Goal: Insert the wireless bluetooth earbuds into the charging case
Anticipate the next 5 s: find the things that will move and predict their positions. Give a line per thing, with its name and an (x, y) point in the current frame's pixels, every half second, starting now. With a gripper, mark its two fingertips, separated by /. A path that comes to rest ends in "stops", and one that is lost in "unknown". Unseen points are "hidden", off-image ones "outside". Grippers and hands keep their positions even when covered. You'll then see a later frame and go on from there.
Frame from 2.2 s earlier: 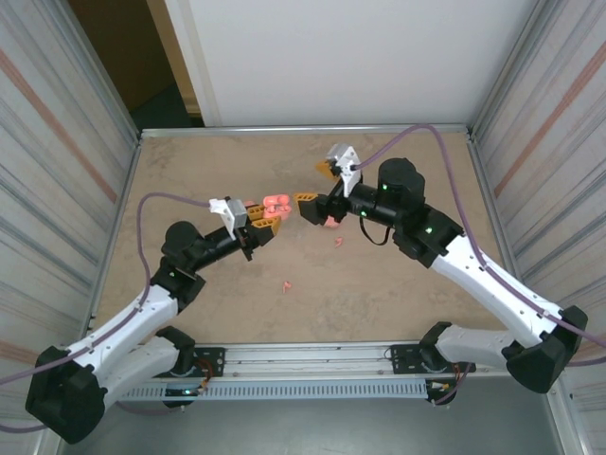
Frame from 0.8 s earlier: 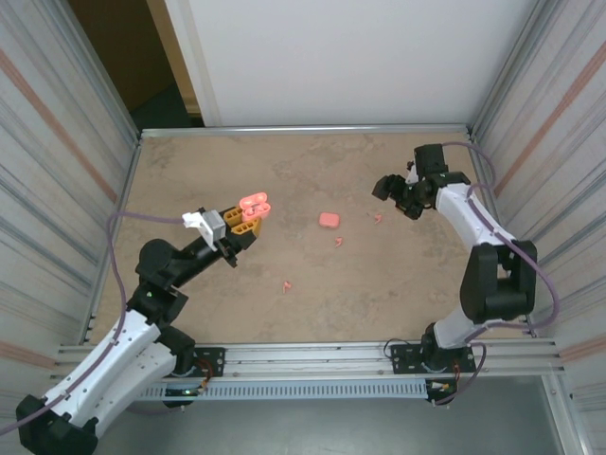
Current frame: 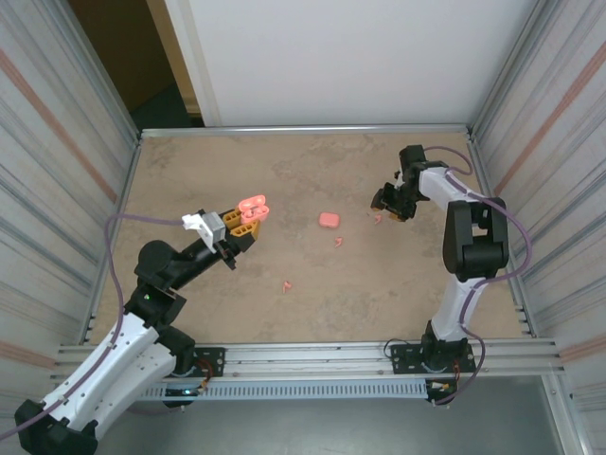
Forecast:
pink charging case: (253, 209) (253, 209) (255, 209) (257, 209) (259, 209) (259, 208) (266, 208) (282, 209) (292, 210) (296, 209) (297, 209)
pink earbud: (378, 219) (378, 219) (377, 219) (376, 218) (374, 218) (373, 214) (363, 202) (347, 194) (330, 195) (316, 201) (311, 203)
robot's left gripper: (254, 215)/(258, 221) (254, 215)/(258, 221) (255, 214)/(260, 221) (257, 214)/(262, 220) (258, 214)/(263, 220) (259, 214)/(264, 220) (265, 214)/(270, 219) (281, 216)/(285, 221) (291, 215)/(293, 221) (295, 214)/(296, 220) (296, 214)/(297, 220)
robot's right gripper: (376, 209)/(389, 215) (374, 211)/(385, 217) (373, 214)/(383, 219) (372, 214)/(378, 217) (371, 214)/(376, 216) (372, 209)/(376, 210) (365, 198)/(368, 198) (351, 188)/(354, 188) (332, 191)/(334, 189) (317, 199)/(319, 196) (313, 201)/(315, 197)

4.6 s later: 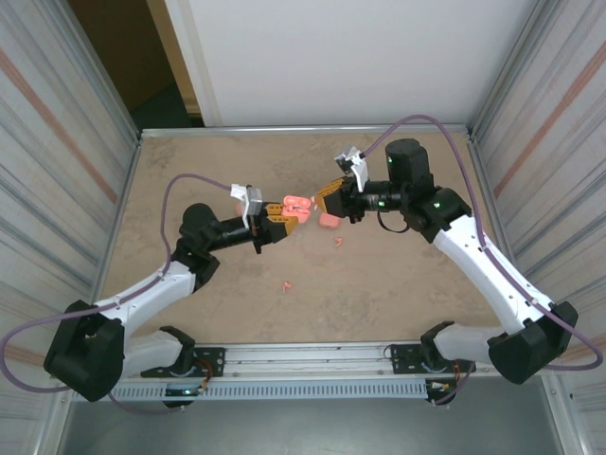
pink charging case: (296, 209) (297, 209) (297, 209) (297, 208) (295, 206) (292, 203) (289, 201) (287, 202) (286, 203) stops
pink earbud: (313, 202) (311, 203) (307, 205) (304, 206) (302, 206) (299, 203) (296, 201) (295, 202) (294, 204) stops
robot's left gripper: (295, 214)/(297, 220) (296, 214)/(297, 220) (296, 215)/(297, 220) (296, 214)/(297, 219) (295, 212)/(297, 218) (289, 207)/(291, 213) (288, 206)/(290, 212) (288, 207)/(290, 214) (287, 208)/(288, 215) (284, 207)/(286, 214) (282, 206)/(284, 212)
robot's right gripper: (317, 199)/(319, 196) (312, 202)/(314, 198) (309, 203)/(311, 199) (307, 207)/(309, 202) (305, 209)/(315, 192) (315, 200)/(332, 179) (309, 197)/(327, 180) (304, 198)/(321, 181) (302, 201)/(319, 184) (313, 198)/(333, 175) (333, 190)/(356, 172)

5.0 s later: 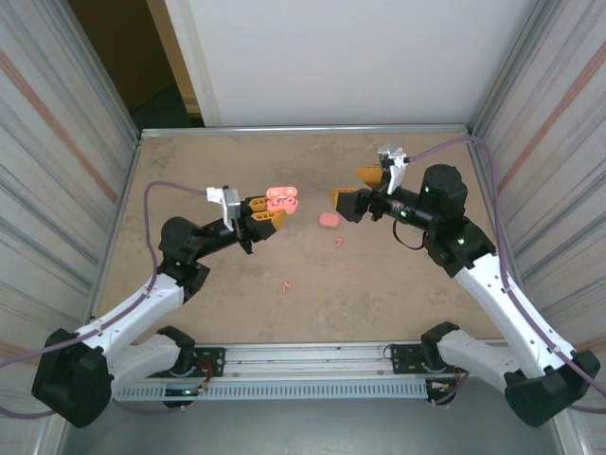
pink charging case: (282, 200) (282, 198) (284, 196) (288, 194) (292, 193) (296, 192) (299, 191) (300, 191) (302, 191) (302, 193) (303, 197)
pink earbud: (290, 201) (290, 199) (292, 197) (296, 195) (300, 194) (303, 193) (305, 191) (307, 191) (308, 191) hidden hidden
robot's left gripper: (282, 206)/(284, 212) (282, 204)/(285, 211) (284, 201)/(286, 208) (290, 201)/(292, 207) (294, 199)/(295, 206) (297, 199)/(298, 205) (300, 198)/(301, 204) stops
robot's right gripper: (333, 190)/(356, 172) (346, 182)/(367, 175) (337, 174)/(348, 171) (314, 189)/(321, 183) (307, 193)/(312, 186) (301, 196)/(305, 186) (298, 196)/(302, 186) (298, 197)/(301, 186) (298, 198)/(301, 185) (298, 200)/(302, 185) (299, 204)/(304, 186)

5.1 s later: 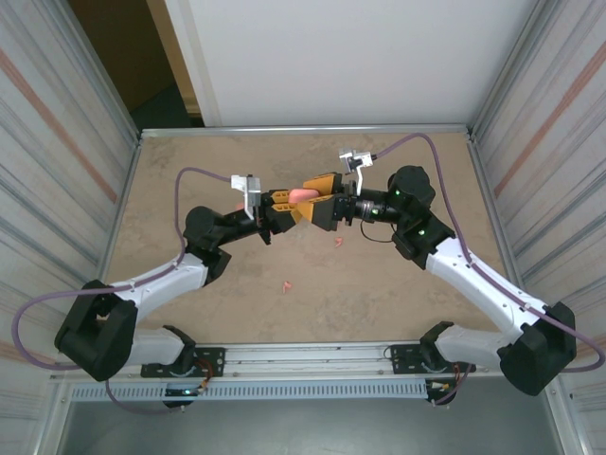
pink charging case: (303, 197) (302, 198) (297, 198) (285, 196) (267, 201) (246, 207) (248, 226) (249, 239) (250, 246) (256, 254) (258, 256)
robot's left gripper: (303, 200)/(304, 206) (304, 201)/(305, 207) (299, 200)/(300, 207) (284, 198)/(287, 204) (265, 203)/(270, 208) (246, 209)/(251, 211) (248, 232)/(252, 232) (249, 243)/(254, 242) (249, 250)/(254, 249) (246, 253)/(257, 252) (239, 246)/(257, 244)
robot's right gripper: (299, 205)/(304, 186) (299, 207)/(306, 188) (308, 193)/(318, 179) (337, 188)/(351, 181) (344, 188)/(363, 193) (347, 204)/(369, 216) (345, 208)/(368, 220) (344, 207)/(367, 220) (343, 206)/(366, 219) (343, 207)/(367, 220) (345, 202)/(371, 211)

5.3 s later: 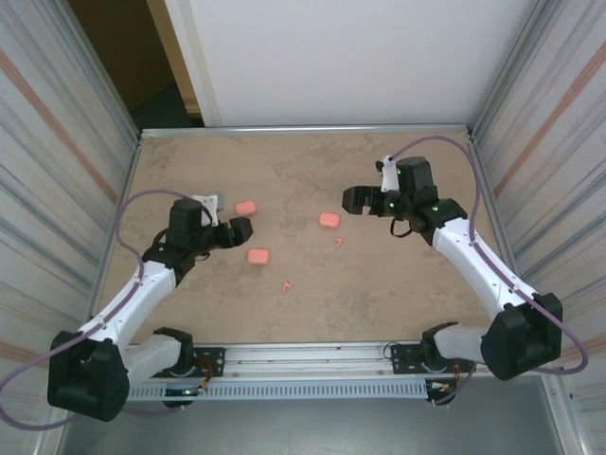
pink charging case: (329, 220) (329, 220) (329, 220) (329, 220) (329, 220) (329, 220) (329, 220) (328, 220) (324, 218) (315, 216) (307, 215)
robot's left gripper: (231, 227)/(251, 225) (231, 210)/(252, 210) (229, 208)/(250, 209) (228, 207)/(249, 208) (227, 209)/(248, 209) (227, 210)/(248, 210) (227, 210)/(249, 210) (228, 211)/(249, 210) (236, 218)/(254, 215) (252, 217)/(265, 213) (278, 220)/(290, 218)
robot's right gripper: (346, 197)/(375, 197) (346, 207)/(373, 193) (340, 215)/(358, 191) (333, 232)/(341, 204) (329, 235)/(333, 208) (330, 235)/(333, 212) (330, 230)/(332, 215) (331, 228)/(332, 217) (326, 225)/(328, 213) (317, 224)/(319, 211) (307, 221)/(310, 207)

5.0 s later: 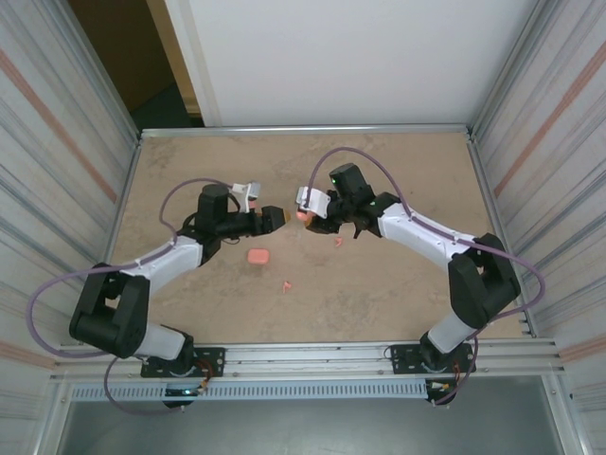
pink charging case: (307, 215) (308, 215) (308, 215) (307, 215) (306, 210) (300, 201) (288, 197) (281, 196) stops
robot's left gripper: (278, 220)/(289, 218) (297, 218)/(305, 217) (304, 219)/(310, 219) (306, 219)/(309, 219) (306, 215)/(308, 216) (297, 206)/(300, 207) (286, 202)/(289, 204) (277, 202)/(280, 206) stops
robot's right gripper: (307, 221)/(310, 207) (307, 223)/(311, 210) (307, 222)/(311, 209) (308, 222)/(311, 209) (308, 225)/(314, 205) (310, 228)/(323, 202) (312, 223)/(332, 197) (314, 211)/(335, 194) (315, 195)/(329, 181) (302, 188)/(312, 173) (287, 196)/(295, 181)

